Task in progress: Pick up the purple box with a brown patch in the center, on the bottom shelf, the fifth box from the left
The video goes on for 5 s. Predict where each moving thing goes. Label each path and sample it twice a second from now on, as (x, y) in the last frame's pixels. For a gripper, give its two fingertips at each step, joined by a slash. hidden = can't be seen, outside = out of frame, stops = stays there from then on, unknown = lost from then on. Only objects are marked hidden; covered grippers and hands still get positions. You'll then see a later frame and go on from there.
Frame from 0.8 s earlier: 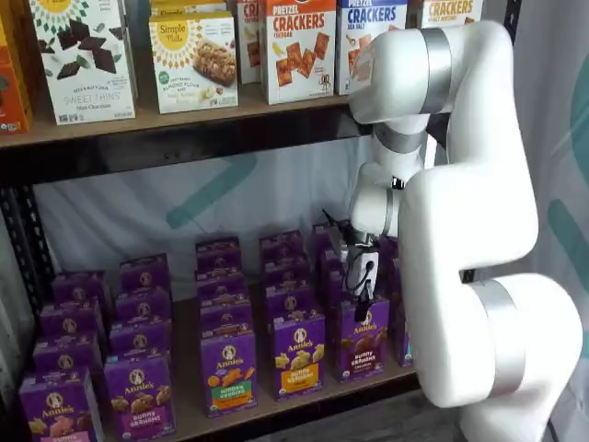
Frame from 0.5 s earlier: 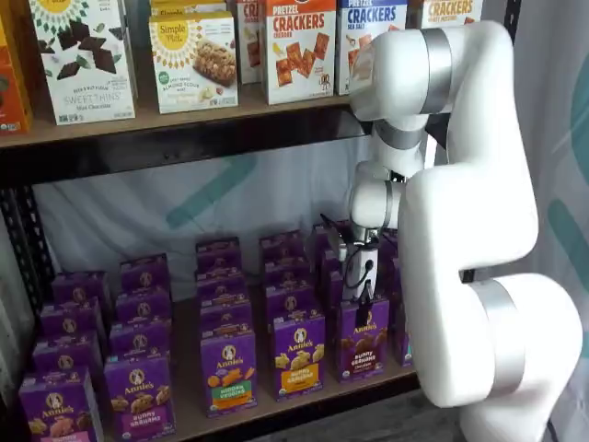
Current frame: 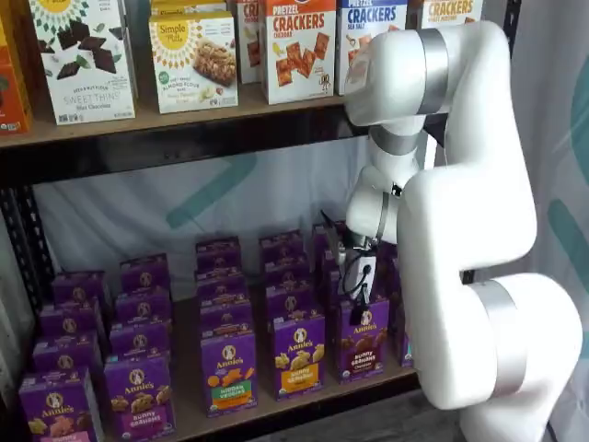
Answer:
robot gripper: (354, 324)/(349, 306) (356, 324)/(349, 306) (358, 325)/(350, 306) (359, 327)/(352, 309) (360, 329)/(352, 311) (359, 331)/(352, 312) (358, 331)/(352, 314) (358, 331)/(354, 320) (358, 332)/(355, 321) stops

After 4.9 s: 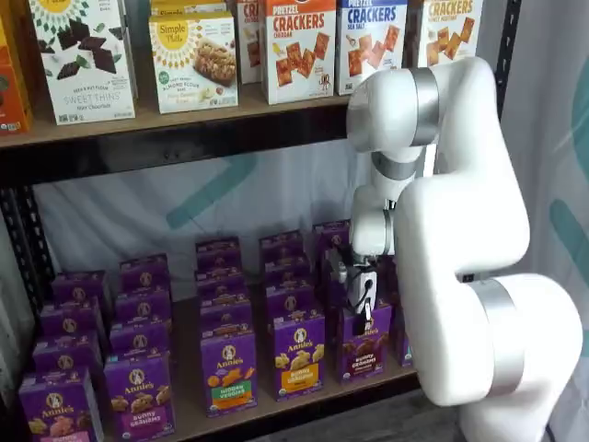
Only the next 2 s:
purple chocolate Bunny Grahams box: (364, 342) (365, 346) (367, 350) (370, 355) (373, 354)
robot gripper: (359, 334)/(355, 324) (361, 337)/(357, 327) (363, 340)/(359, 329) (366, 342)/(363, 332) (370, 341)/(366, 331)

